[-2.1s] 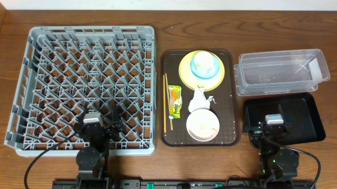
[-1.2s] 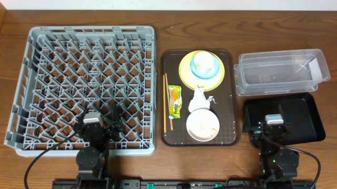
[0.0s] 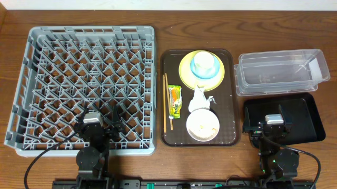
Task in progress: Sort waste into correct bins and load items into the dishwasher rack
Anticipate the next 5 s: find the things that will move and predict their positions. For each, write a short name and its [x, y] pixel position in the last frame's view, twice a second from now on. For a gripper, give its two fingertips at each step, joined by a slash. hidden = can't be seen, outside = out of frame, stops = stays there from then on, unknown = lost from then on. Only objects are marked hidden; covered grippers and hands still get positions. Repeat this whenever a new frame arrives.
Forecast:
crumpled white napkin: [200, 101] [200, 101] [200, 101] [200, 101] [200, 101] [200, 101] [200, 101] [200, 101] [200, 101] [205, 101] [209, 101]
robot's left gripper: [89, 104]/[116, 103] [92, 103]/[120, 104] [101, 105]/[128, 109] [108, 88]/[135, 92] [143, 78]/[143, 78] [174, 94]/[184, 96] [174, 113]/[181, 115] [186, 103]/[187, 103] [192, 103]/[192, 103] [201, 99]/[208, 101] [179, 88]/[186, 89]

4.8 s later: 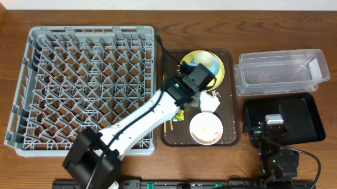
yellow-green snack wrapper: [180, 104] [182, 104] [185, 104] stops
robot's left gripper: [187, 88]/[195, 89] [176, 94]/[183, 95] [181, 99]/[188, 99] [185, 99]/[193, 99] [175, 93]/[183, 93] [171, 98]/[177, 98] [175, 98]/[182, 99] [176, 97]/[182, 98] [177, 96]/[180, 96] [177, 98]/[180, 98] [179, 100]/[182, 100]

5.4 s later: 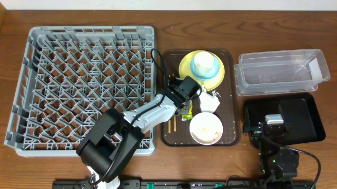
wooden chopstick: [174, 102] [173, 85] [160, 79] [147, 84] [144, 89] stops
wooden chopstick: [170, 104] [170, 104] [170, 104] [170, 104] [170, 104] [170, 104] [170, 104] [172, 101] [163, 95] [148, 88] [147, 90]
robot's left gripper: [180, 101]/[184, 101] [182, 95]/[183, 95] [152, 70]/[153, 70] [151, 77]/[156, 78] [158, 76]/[163, 76] [172, 88]/[177, 89] [175, 97]/[181, 98] [178, 97]/[179, 97] [171, 78]/[172, 78] [150, 77]/[151, 77] [149, 79]/[150, 79]

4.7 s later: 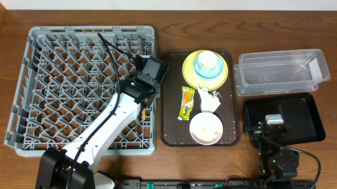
wooden chopstick: [147, 88] [147, 91] [149, 100] stops
white bowl: [206, 129] [206, 129] [206, 129] [206, 129] [206, 129] [206, 129] [206, 129] [206, 129] [206, 129] [207, 129] [213, 126]
rice and food scraps: [206, 130] [206, 130] [206, 130] [206, 130] [206, 130] [206, 130] [206, 130] [206, 130] [206, 130] [208, 130] [213, 127]
robot's left gripper: [149, 77]/[149, 77] [151, 81]/[152, 81] [145, 80]/[156, 80] [87, 75]/[105, 62] [83, 78]/[102, 62] stops
robot's right gripper: [247, 107]/[278, 105] [247, 107]/[278, 105] [247, 107]/[278, 105] [247, 107]/[278, 105] [237, 110]/[265, 104] [252, 103]/[284, 101] [254, 80]/[259, 80] [210, 108]/[216, 107] [193, 124]/[201, 122] [189, 134]/[194, 132] [200, 133]/[200, 133]

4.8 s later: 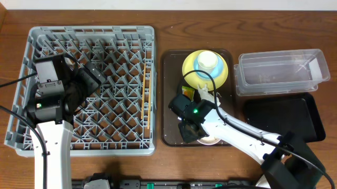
white bowl: [208, 129] [220, 121] [219, 122] [231, 119] [249, 116] [282, 110] [289, 104] [291, 103] [293, 103] [295, 103] [297, 102]
rice and food scraps: [209, 130] [221, 123] [219, 123] [232, 121] [249, 117] [281, 112] [288, 112] [285, 119] [286, 123] [287, 128] [288, 128]
robot's right gripper: [192, 134]/[192, 134] [204, 124]/[204, 124] [202, 130]/[207, 129] [212, 133]/[212, 133] [234, 115]/[234, 115] [274, 101]/[274, 101] [289, 98]/[289, 98] [298, 99]/[298, 99] [301, 100]/[301, 100] [299, 100]/[299, 100] [303, 98]/[303, 98]

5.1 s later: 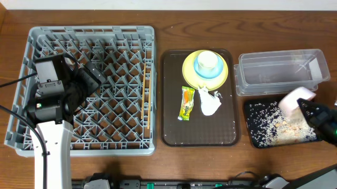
white bowl: [296, 102] [296, 101] [295, 97] [296, 95] [290, 96] [259, 105] [228, 114] [200, 122] [196, 123] stops
robot's right gripper: [301, 98]/[301, 98] [300, 98]/[300, 98] [302, 94]/[302, 94] [303, 92]/[303, 92] [304, 91]/[304, 91] [251, 79]/[251, 79] [198, 111]/[198, 111] [184, 126]/[194, 124] [199, 103]/[218, 102] [203, 101]/[221, 102] [211, 103]/[212, 103]

